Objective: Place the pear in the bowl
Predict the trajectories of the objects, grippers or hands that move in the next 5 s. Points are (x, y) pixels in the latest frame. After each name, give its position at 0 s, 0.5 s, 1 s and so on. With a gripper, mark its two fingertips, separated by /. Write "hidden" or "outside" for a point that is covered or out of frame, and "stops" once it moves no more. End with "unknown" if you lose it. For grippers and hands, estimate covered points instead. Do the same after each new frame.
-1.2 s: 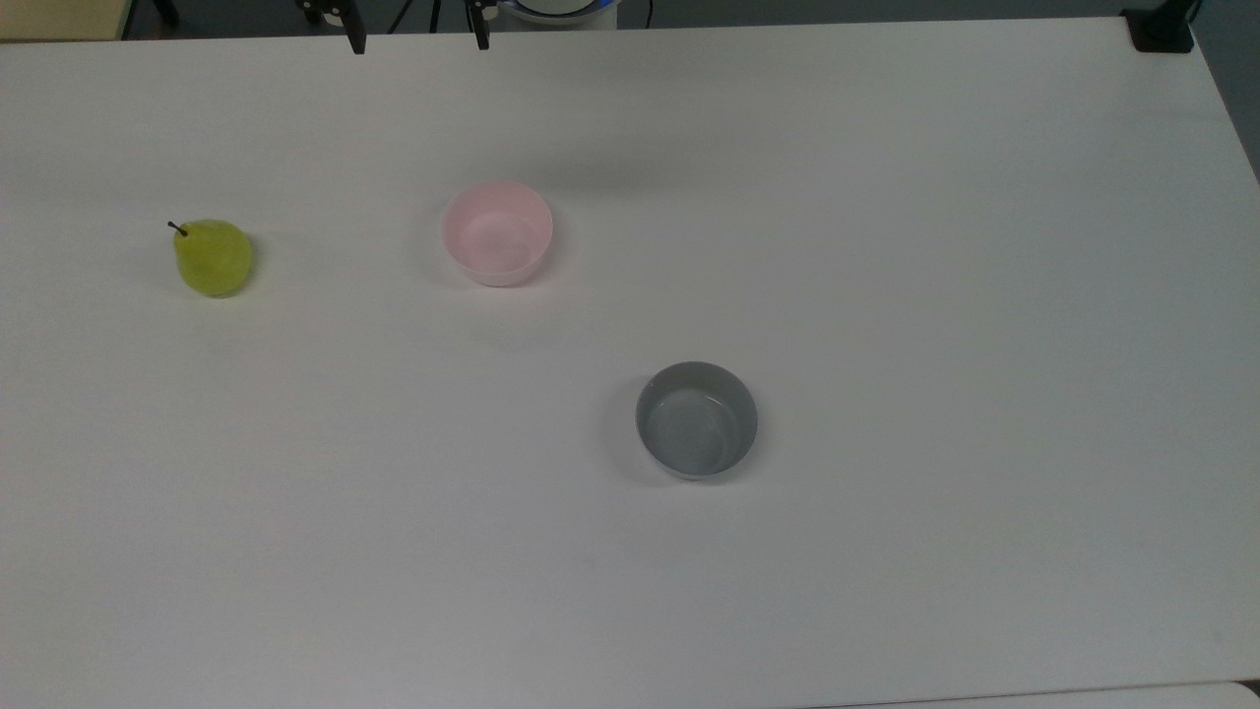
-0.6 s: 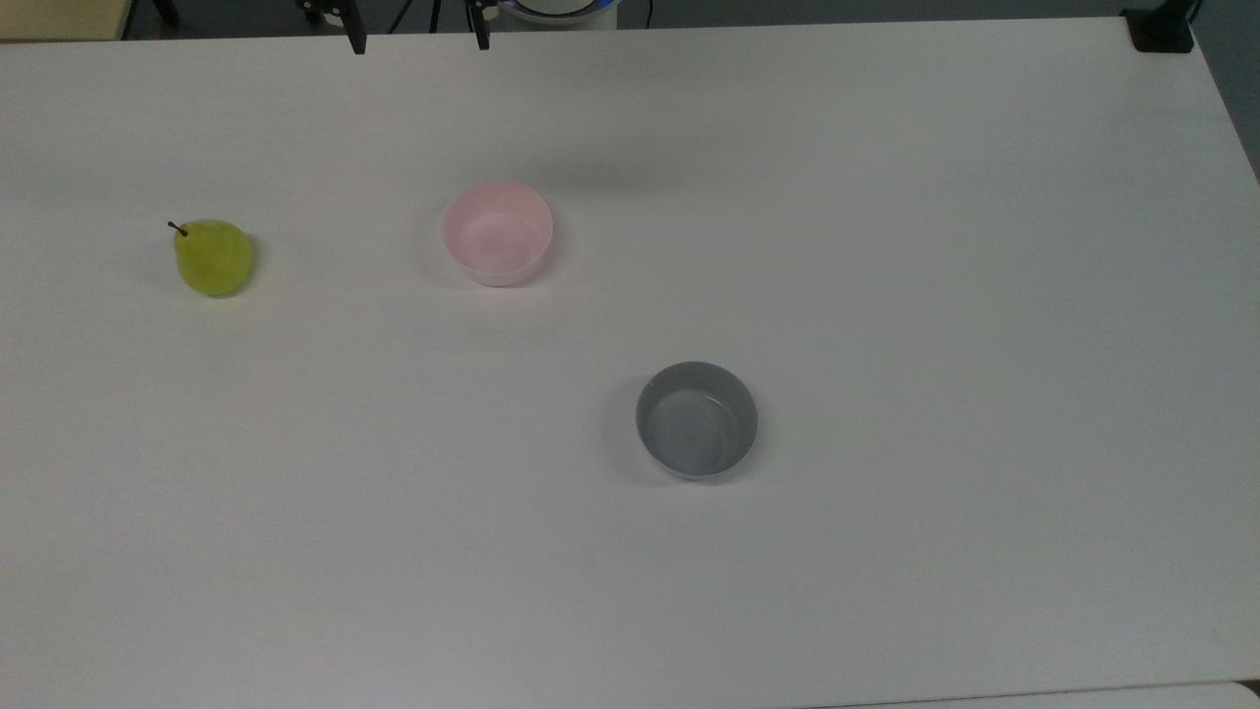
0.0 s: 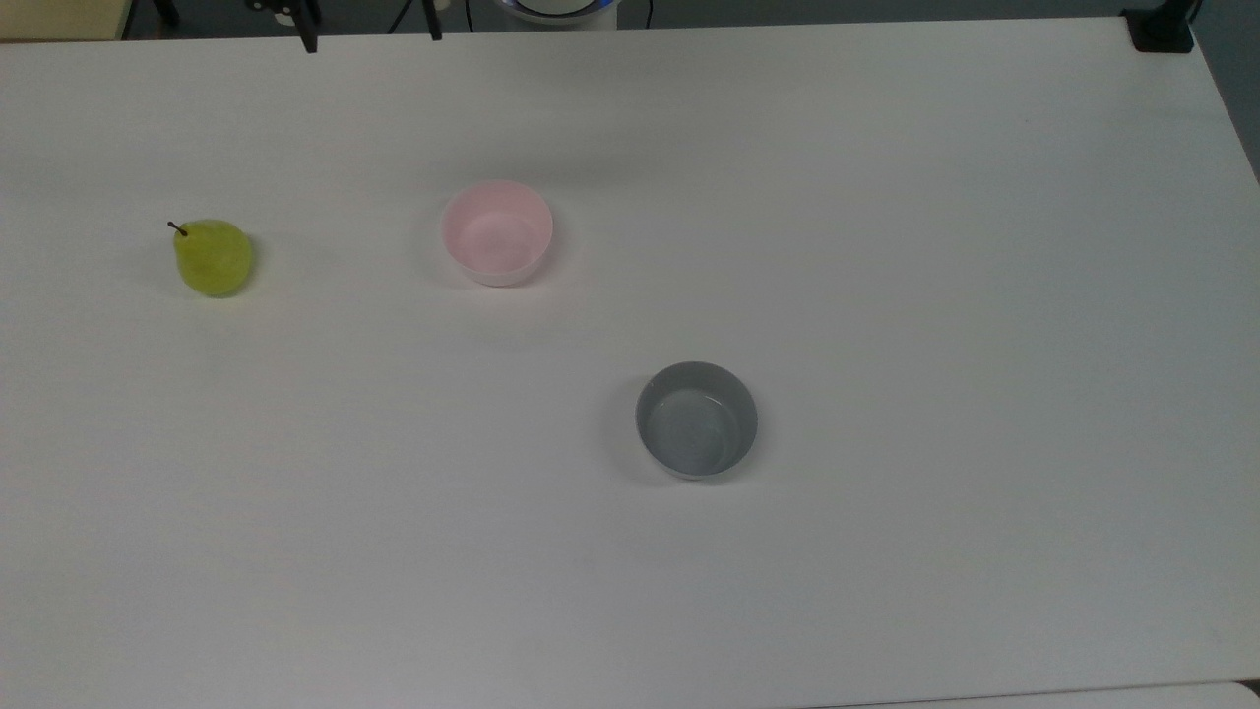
green pear: (213, 258) (213, 258) (213, 258) (213, 258) (213, 258) (212, 259) (211, 262) (218, 222) (280, 155) (390, 123) (492, 144)
gripper: (321, 49)/(434, 39) (209, 35)/(323, 17) (121, 93)/(232, 82) (133, 176)/(234, 167) (146, 223)/(239, 217) (156, 251)/(242, 245) (179, 260)/(234, 256) (178, 223)/(236, 219) (236, 155)/(299, 147) (349, 106)/(414, 98) (459, 142)/(519, 130)

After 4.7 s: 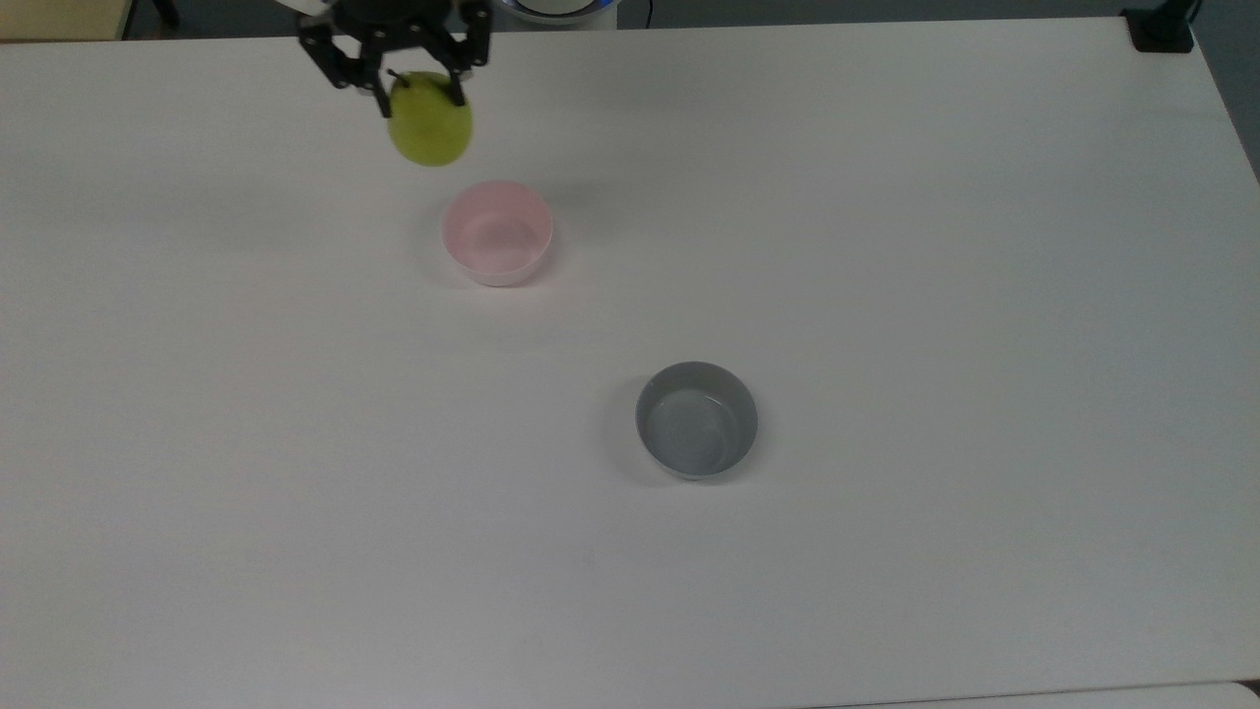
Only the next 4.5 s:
green pear: (429, 118) (502, 162) (507, 216) (495, 238) (482, 236) stops
gripper: (391, 114)/(456, 105) (477, 165)/(535, 152) (477, 217)/(531, 205) (468, 245)/(519, 234) (450, 245)/(510, 234) (429, 226)/(514, 211) (398, 155)/(495, 143) (357, 102)/(464, 107) (335, 67)/(445, 70) (341, 69)/(452, 70)

